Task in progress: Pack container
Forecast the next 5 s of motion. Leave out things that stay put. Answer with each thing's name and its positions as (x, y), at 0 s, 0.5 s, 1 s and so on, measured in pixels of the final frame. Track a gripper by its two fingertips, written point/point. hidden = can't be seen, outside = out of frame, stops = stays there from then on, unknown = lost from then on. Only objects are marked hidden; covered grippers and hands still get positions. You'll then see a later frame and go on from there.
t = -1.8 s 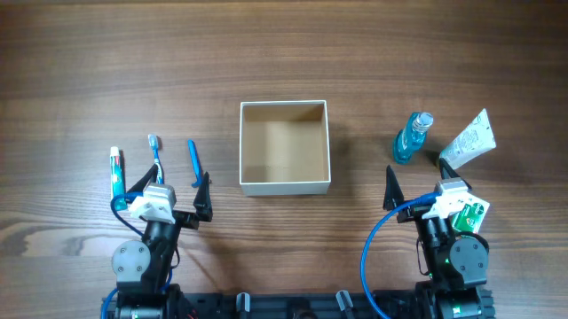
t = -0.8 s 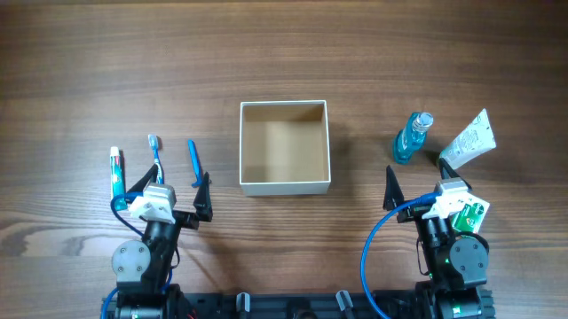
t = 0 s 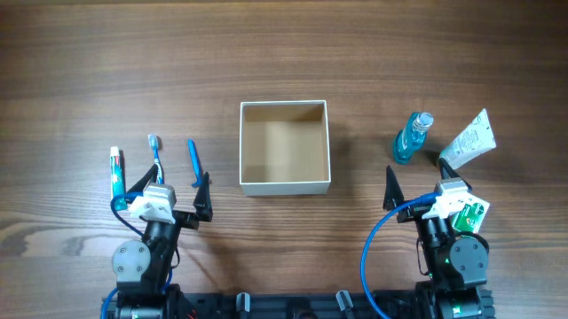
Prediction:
blue mouthwash bottle: (412, 138) (412, 138) (412, 138) (412, 138) (412, 138) (408, 139) (360, 126) (283, 114) (267, 126) stops
robot's left gripper: (158, 166)/(205, 174) (158, 167)/(204, 172) (143, 158)/(191, 152) (146, 157)/(193, 146) (147, 157)/(193, 147) (146, 157)/(193, 147) (132, 161)/(180, 147) (128, 168)/(176, 152) stops
robot's right gripper: (391, 168)/(439, 160) (387, 171)/(433, 164) (400, 140)/(451, 139) (408, 114)/(452, 129) (402, 123)/(432, 130) (410, 125)/(424, 128) (356, 91)/(373, 89) (268, 111)/(284, 110) (258, 116)/(279, 116) (253, 103)/(301, 97) (482, 98)/(536, 124)

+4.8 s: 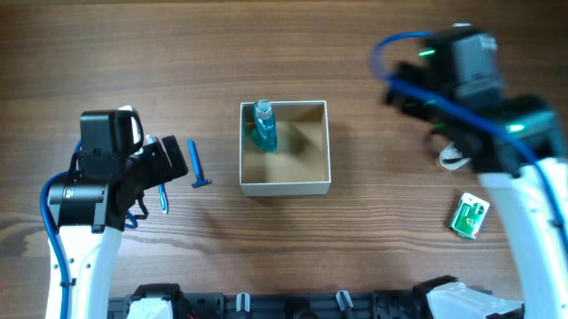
white lotion tube: (469, 143) (469, 143) (463, 144) (412, 103) (321, 107) (300, 110) stops
robot's right gripper: (418, 77)/(471, 100) (457, 124)/(506, 142) (471, 134)/(472, 134) (425, 96)/(427, 96) (310, 98)/(313, 97) (301, 93)/(328, 92) (335, 76)/(371, 76) (438, 155)/(473, 185) (479, 187)/(497, 230) (465, 193)/(492, 227) (453, 198)/(480, 231)

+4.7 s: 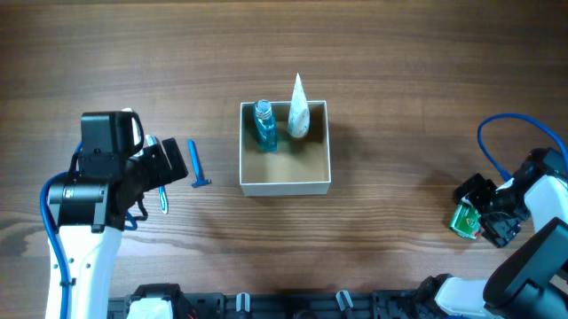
green soap pack: (470, 215) (468, 215) (467, 214) hidden hidden hidden (300, 161) stops
robot's left gripper: (128, 172)/(176, 156) (128, 171)/(176, 156) (128, 171)/(176, 156) (128, 171)/(176, 156) (128, 171)/(176, 156) (128, 171)/(176, 156) (127, 171)/(176, 156) (127, 172)/(176, 156) (127, 168)/(176, 152) (127, 164)/(175, 148) (161, 154)/(202, 142)
robot's right gripper: (454, 199)/(482, 232) (456, 202)/(479, 228) (456, 205)/(468, 221) (432, 109)/(453, 113) (316, 150)/(332, 132) (297, 153)/(311, 137) (290, 161)/(315, 132) (374, 97)/(427, 102) (428, 112)/(477, 133) (427, 122)/(476, 143) (422, 130)/(471, 150)

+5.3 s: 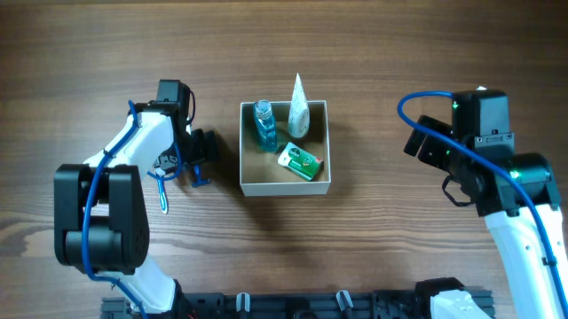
blue razor: (196, 164) (196, 164) (204, 146) hidden hidden (270, 179) stops
robot's left gripper: (175, 169)/(214, 158) (193, 169)/(199, 167) (196, 152)/(197, 152) (271, 162)/(272, 163) (284, 158)/(285, 159) (262, 136)/(287, 177) (100, 149)/(152, 137) (129, 165)/(169, 150) (147, 172)/(176, 160) (163, 169)/(164, 169) (154, 154)/(155, 153)
robot's right gripper: (418, 132)/(466, 152) (416, 135)/(464, 154) (412, 132)/(458, 153) (408, 132)/(453, 154) (393, 156)/(432, 182) (394, 153)/(436, 171) (444, 158)/(481, 186) (442, 161)/(479, 188) stops

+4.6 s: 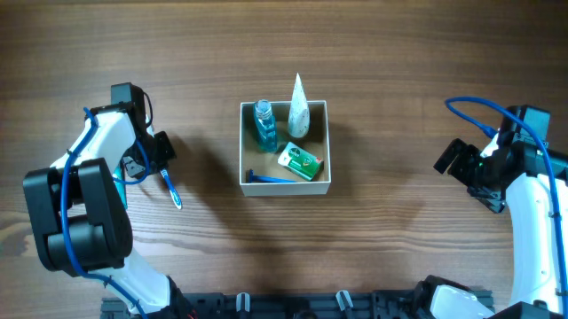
blue and white toothbrush: (163, 172) hidden hidden (285, 169) (284, 171) (284, 171) (284, 171) (284, 171) (285, 173) stops
teal toothpaste tube: (117, 179) hidden (117, 179) (117, 179) hidden hidden (124, 173) (149, 151) (202, 159) (256, 168) (277, 172)
robot's left gripper: (163, 169)/(164, 169) (154, 134)/(155, 134) (270, 156)/(270, 157) (287, 148)/(291, 160) (188, 118)/(229, 138) (80, 174)/(117, 152) (114, 178)/(125, 170) (150, 135)/(151, 134) (281, 156)/(281, 157) (283, 133)/(296, 175) (148, 102)/(197, 97)
robot's right gripper: (440, 164)/(477, 191) (440, 163)/(477, 191) (440, 162)/(477, 189) (440, 162)/(477, 189) (440, 161)/(478, 189) (441, 161)/(478, 189) (441, 161)/(478, 188) (441, 161)/(478, 188) (441, 161)/(478, 188) (440, 163)/(477, 190) (389, 107)/(435, 111)

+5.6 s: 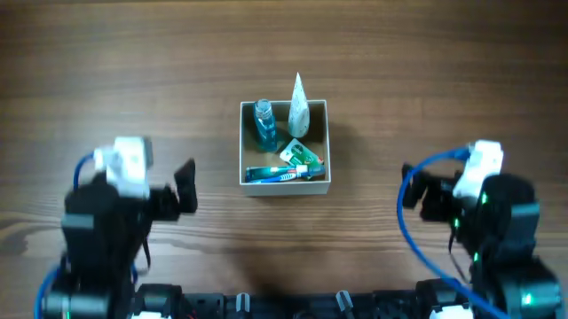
robot's left gripper: (138, 163)/(192, 165) (137, 191)/(189, 191) (137, 191)/(190, 191) (137, 191)/(190, 191) (137, 191)/(190, 191) (137, 191)/(190, 191) (135, 201)/(187, 200) (142, 164)/(190, 165) (147, 169)/(194, 170) stops
robot's right gripper: (407, 171)/(454, 177) (417, 175)/(446, 200) (405, 184)/(448, 186) (373, 181)/(419, 161) (397, 167)/(444, 162) stops

